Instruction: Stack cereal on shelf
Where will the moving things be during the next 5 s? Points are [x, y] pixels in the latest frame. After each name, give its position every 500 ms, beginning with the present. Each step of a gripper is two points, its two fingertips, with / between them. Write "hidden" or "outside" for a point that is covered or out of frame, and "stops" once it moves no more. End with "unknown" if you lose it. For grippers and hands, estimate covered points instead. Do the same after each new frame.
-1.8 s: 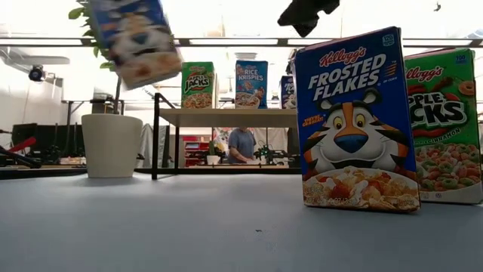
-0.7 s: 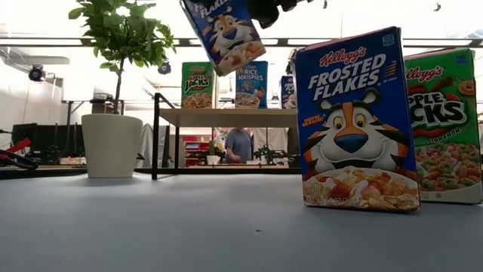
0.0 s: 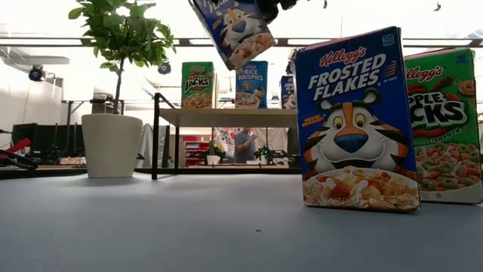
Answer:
blue Frosted Flakes box: [232, 21] [275, 54] [292, 72] [291, 80] [290, 86] [290, 86] [294, 88] [297, 88] stops
robot's left gripper: outside outside outside outside outside outside outside outside [193, 0]/outside stops
robot's right gripper: outside [278, 28]/[275, 33] [298, 61]/[300, 64] [295, 76]/[298, 79] [308, 52]/[311, 58] [301, 42]/[302, 45] [293, 61]/[293, 61] [299, 44]/[299, 44] [298, 62]/[298, 62] [303, 82]/[303, 82] [298, 87]/[298, 87]

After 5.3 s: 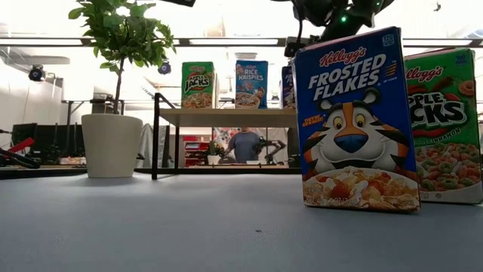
robot's left gripper: [193, 2]/outside [192, 3]/outside [190, 7]/[187, 1] [189, 9]/[186, 3] [189, 9]/[186, 3] [189, 9]/[186, 2] [188, 6]/outside [186, 6]/outside stops
robot's right gripper: [296, 97]/[296, 97] [299, 88]/[299, 88] [304, 92]/[304, 92] [307, 93]/[307, 93] [299, 79]/[299, 79] outside outside outside/[337, 14] [359, 21]/[346, 55] [356, 59]/[343, 80] [345, 62]/[339, 74]

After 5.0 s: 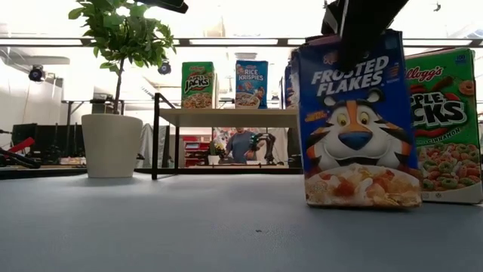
blue Frosted Flakes box: [358, 121] [301, 51] [298, 50] [303, 73] [300, 82] [299, 84] [298, 84] [299, 85] [303, 85] stops
robot's left gripper: [185, 8]/[180, 2] [181, 2]/outside [178, 1]/outside stops
robot's right gripper: [345, 62]/[339, 74] outside [296, 30]/[293, 33] [302, 56]/[300, 59] [296, 65]/[294, 66] [298, 63]/[295, 65] [292, 51]/[290, 53] [292, 59]/[292, 59] [300, 60]/[300, 60] [297, 48]/[297, 48] outside

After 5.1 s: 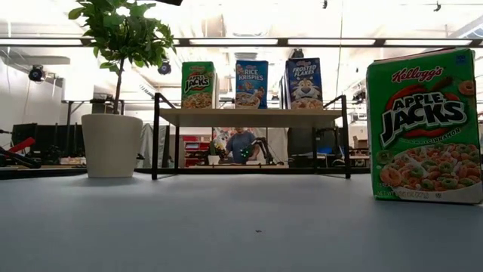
green Apple Jacks box: [425, 126] [425, 126] [425, 126] [425, 126] [392, 98] [300, 53] [220, 39] [199, 66] [198, 76] stops
robot's left gripper: [179, 0]/outside outside outside outside [173, 3]/outside [159, 20]/[147, 17] [148, 39]/[141, 38] [157, 56]/[156, 59] [164, 69]/[166, 74] [185, 75]/[191, 81] [191, 80]/[200, 84]
robot's right gripper: outside outside [442, 7]/[423, 26] [461, 71]/[431, 86] [431, 50]/[417, 62] [311, 3]/[309, 13] [226, 5]/[227, 10] [210, 49]/[211, 51] [207, 57]/[208, 58] [204, 55]/[206, 56] [203, 53]/[205, 54]

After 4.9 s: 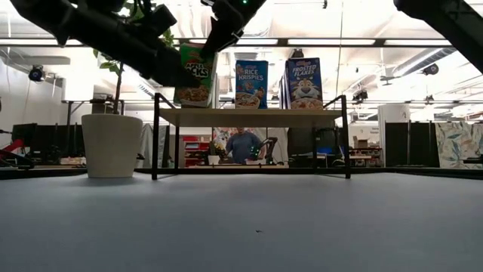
robot's left gripper: [191, 79]/[200, 84] [191, 80]/[200, 84] [191, 81]/[201, 84] [192, 79]/[202, 81] [192, 77]/[203, 79] [189, 77]/[200, 80] [189, 87]/[200, 91] [200, 91]/[211, 95] [202, 89]/[214, 91] [198, 38]/[205, 38] outside
robot's right gripper: [203, 54]/[205, 55] [203, 53]/[205, 55] [203, 41]/[206, 44] [228, 41]/[228, 43] [220, 69]/[220, 69] [216, 67]/[216, 67] [229, 46]/[229, 46] [233, 33]/[233, 33] [233, 33]/[233, 33] [272, 32]/[272, 32] outside

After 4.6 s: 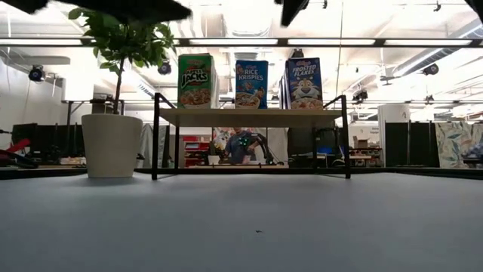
light blue Rice Krispies box: hidden hidden hidden hidden hidden hidden hidden [308, 60] [284, 68] [260, 75] [253, 76]
robot's left gripper: [190, 21]/[194, 19] outside outside outside outside outside outside [179, 6]/outside [207, 32]/[210, 27] [225, 60]/[234, 59] [245, 81]/[258, 84]
robot's right gripper: [282, 24]/[282, 24] outside outside outside outside outside [465, 27]/[463, 35] [288, 15]/[290, 21] [271, 25]/[270, 28] [260, 54]/[259, 56] [252, 54]/[251, 54]

